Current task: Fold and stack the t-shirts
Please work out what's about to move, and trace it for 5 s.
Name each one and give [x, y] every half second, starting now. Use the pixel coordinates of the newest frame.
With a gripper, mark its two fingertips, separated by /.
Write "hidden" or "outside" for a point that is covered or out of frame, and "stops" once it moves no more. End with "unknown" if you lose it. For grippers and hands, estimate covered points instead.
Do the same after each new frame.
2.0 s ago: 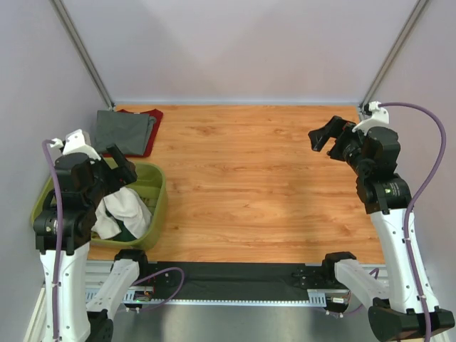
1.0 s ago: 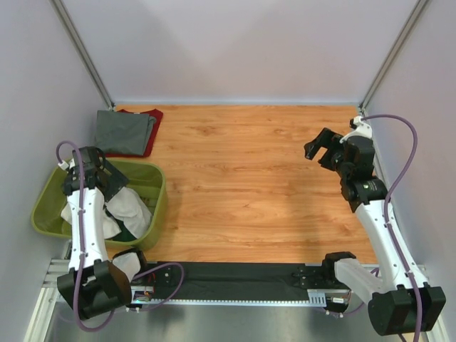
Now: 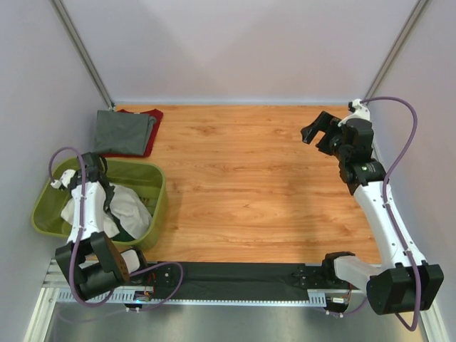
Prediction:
white and green t-shirt: [111, 212] [95, 177] [140, 128] [216, 175] [227, 188] [225, 187] [225, 187] [225, 187] [228, 177] [238, 180] [249, 183]
robot's left gripper: [106, 204]/[106, 204] [71, 141]/[71, 141] [130, 62]/[130, 62] [238, 144]/[240, 145] [207, 160]/[231, 161] [160, 156]/[186, 150] [117, 171]/[144, 160] [112, 182]/[140, 172] [167, 160]/[191, 160] [194, 170]/[215, 169] [189, 170]/[208, 168]
robot's right gripper: [303, 130]/[325, 139] [319, 104]/[343, 117] [334, 117]/[360, 132] [332, 152]/[358, 167] [297, 163]/[321, 172] [226, 190]/[247, 180] [205, 199]/[215, 192] [221, 199]/[221, 199] [271, 150]/[271, 150] [323, 177]/[323, 177] [337, 180]/[337, 180]

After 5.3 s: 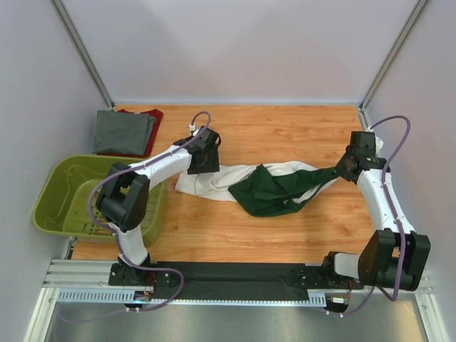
white and green t-shirt: [256, 185] [256, 172] [256, 157] [264, 156] [272, 180] [269, 175] [276, 144] [288, 127] [275, 155] [268, 167] [269, 171]
robot's left gripper: [198, 172]/[214, 170] [210, 171]/[210, 171] [170, 99]/[170, 99] [152, 111]/[152, 111] [184, 151]/[184, 151] [194, 142]/[194, 142] [182, 102]/[182, 102] [120, 85]/[120, 85] [103, 110]/[103, 110] [99, 130]/[99, 130] [110, 128]/[110, 128]
robot's right gripper: [340, 173]/[340, 173] [342, 165]/[342, 165] [360, 139]/[360, 139] [381, 127]/[381, 127] [369, 159]/[369, 159] [346, 134]/[346, 134] [374, 87]/[374, 87] outside [442, 127]/[442, 127] [431, 143]/[431, 143] [438, 145]/[438, 145]

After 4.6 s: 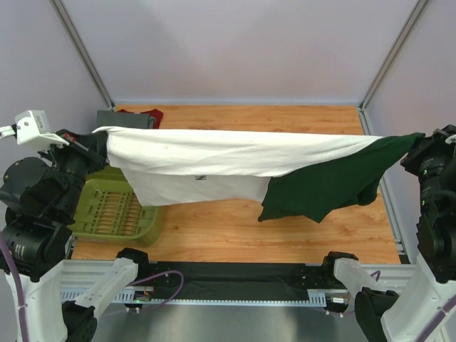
white and green t-shirt: [264, 167] [271, 173] [265, 201] [273, 184] [269, 176] [269, 167] [269, 163] stops
robot's left gripper: [105, 129]/[105, 129] [103, 137]/[103, 137] [97, 148]/[97, 148] [169, 131]/[169, 131] [188, 127]/[188, 127] [188, 114]/[192, 112] [182, 96]/[200, 86] [187, 132]/[208, 124] [188, 177]/[204, 166] [179, 186]/[193, 173] [186, 178]/[201, 169]
robot's right gripper: [423, 139]/[423, 139] [444, 150]/[444, 150] outside [382, 131]/[382, 131] [348, 134]/[348, 134] [341, 114]/[342, 114] [336, 92]/[359, 98] [332, 145]/[353, 159] [327, 172]/[346, 188] [330, 176]/[347, 193] [331, 177]/[347, 193]

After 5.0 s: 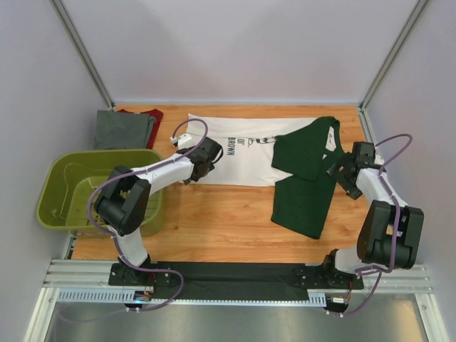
white and green t-shirt: [269, 163] [269, 163] [269, 163] [270, 163] [277, 164] [288, 164] [293, 162] stops
robot's left gripper: [187, 177]/[203, 168] [198, 167]/[215, 161] [199, 166]/[216, 161] [197, 169]/[214, 165] [194, 172]/[211, 167] [193, 175]/[209, 169] [192, 180]/[208, 174] [196, 182]/[211, 174] [195, 185]/[210, 176] [195, 187]/[208, 178] [201, 189]/[212, 182]
robot's right gripper: [331, 177]/[347, 192] [343, 147]/[351, 154] [341, 150]/[348, 155] [344, 154]/[345, 155] [359, 160]/[359, 160] [370, 142]/[370, 142] [358, 156]/[373, 167] [352, 180]/[365, 194] [350, 197]/[360, 212] [355, 188]/[364, 201] [356, 196]/[364, 209]

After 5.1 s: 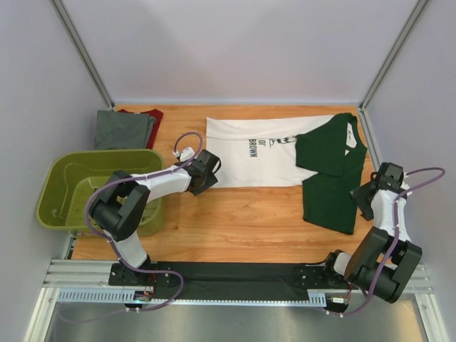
white and green t-shirt: [293, 162] [293, 162] [288, 165] [285, 165] [283, 165] [283, 165] [283, 165] [283, 165] [283, 164] [283, 159] [283, 150]
robot's left gripper: [201, 189]/[211, 182] [207, 183]/[207, 183] [200, 187]/[200, 187] [197, 185]/[197, 185] [194, 183]/[194, 183] [195, 182]/[195, 182] [195, 182]/[195, 182] [195, 182]/[195, 182] [194, 183]/[194, 183] [191, 172]/[191, 172] [193, 162]/[193, 162]
robot's right gripper: [354, 200]/[362, 213] [355, 207]/[363, 222] [351, 212]/[358, 227] [341, 208]/[354, 230] [340, 213]/[352, 233] [343, 205]/[354, 222] [341, 191]/[351, 206] [340, 195]/[347, 205] [340, 198]/[340, 198] [353, 175]/[353, 175] [359, 156]/[359, 156]

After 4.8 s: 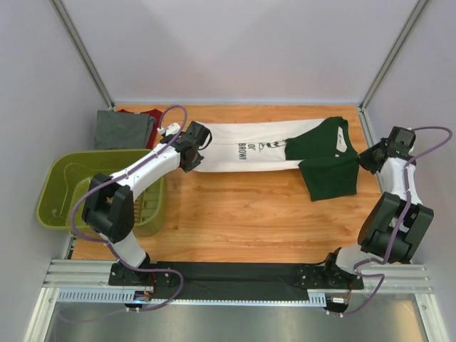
robot's left gripper: [191, 165]/[191, 165] [194, 150]/[194, 150] [194, 150]/[194, 150] [195, 147]/[195, 147] [196, 146]/[196, 146] [196, 144]/[196, 144] [189, 146]/[203, 138] [194, 137]/[214, 128] [198, 150]/[218, 144] [196, 152]/[216, 147] [193, 150]/[213, 145]
robot's right gripper: [358, 160]/[358, 160] [356, 146]/[356, 146] [347, 137]/[347, 137] [346, 136]/[346, 136] [343, 138]/[343, 138] [343, 138]/[343, 138] [337, 124]/[349, 138] [346, 131]/[359, 148] [330, 164]/[338, 178] [330, 169]/[331, 171] [331, 162]/[331, 162]

